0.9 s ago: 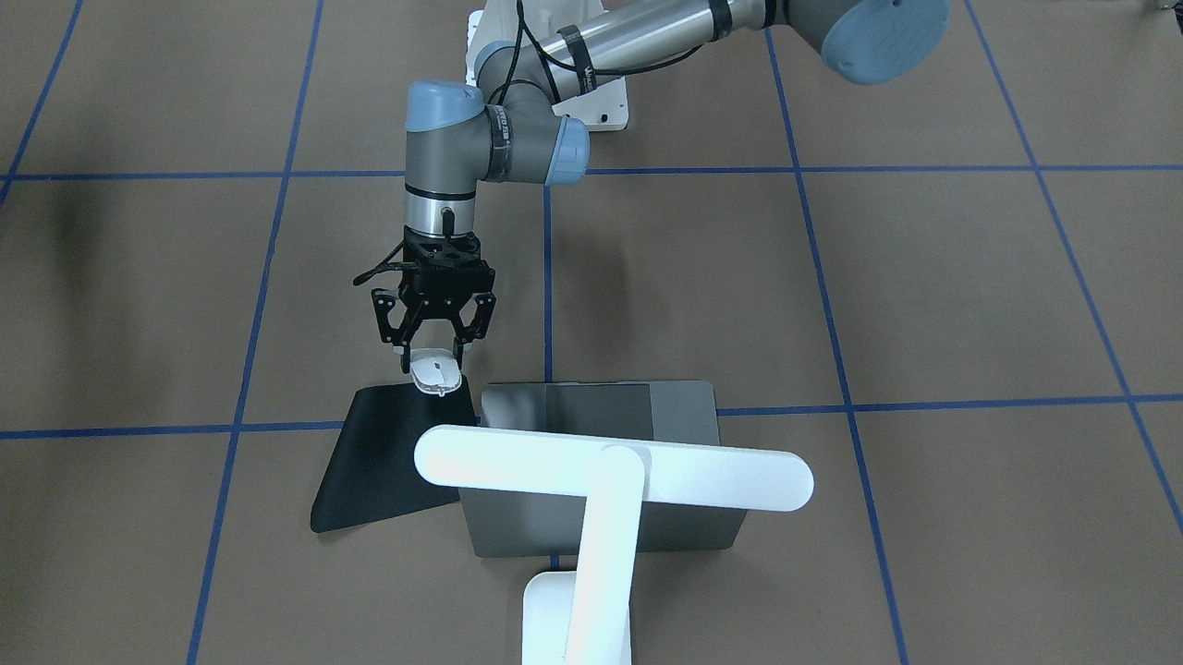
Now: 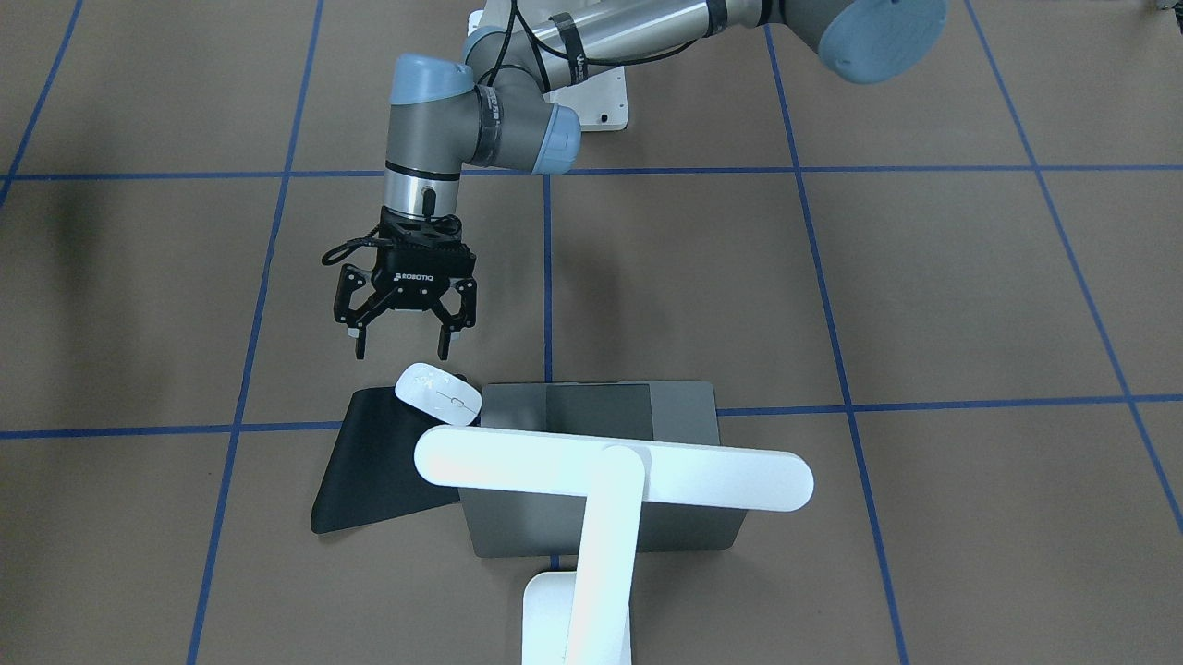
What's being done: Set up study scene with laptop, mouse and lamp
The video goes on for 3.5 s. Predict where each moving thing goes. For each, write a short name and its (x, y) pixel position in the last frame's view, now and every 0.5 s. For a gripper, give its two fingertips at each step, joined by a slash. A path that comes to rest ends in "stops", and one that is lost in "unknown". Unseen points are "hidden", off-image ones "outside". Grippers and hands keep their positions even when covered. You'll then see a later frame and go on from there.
robot's left gripper: (441, 361)/(366, 360) (474, 315)/(398, 310) (586, 256)/(510, 255) (733, 266)/(658, 268) (919, 314)/(840, 314) (1129, 362)/(1045, 356) outside outside

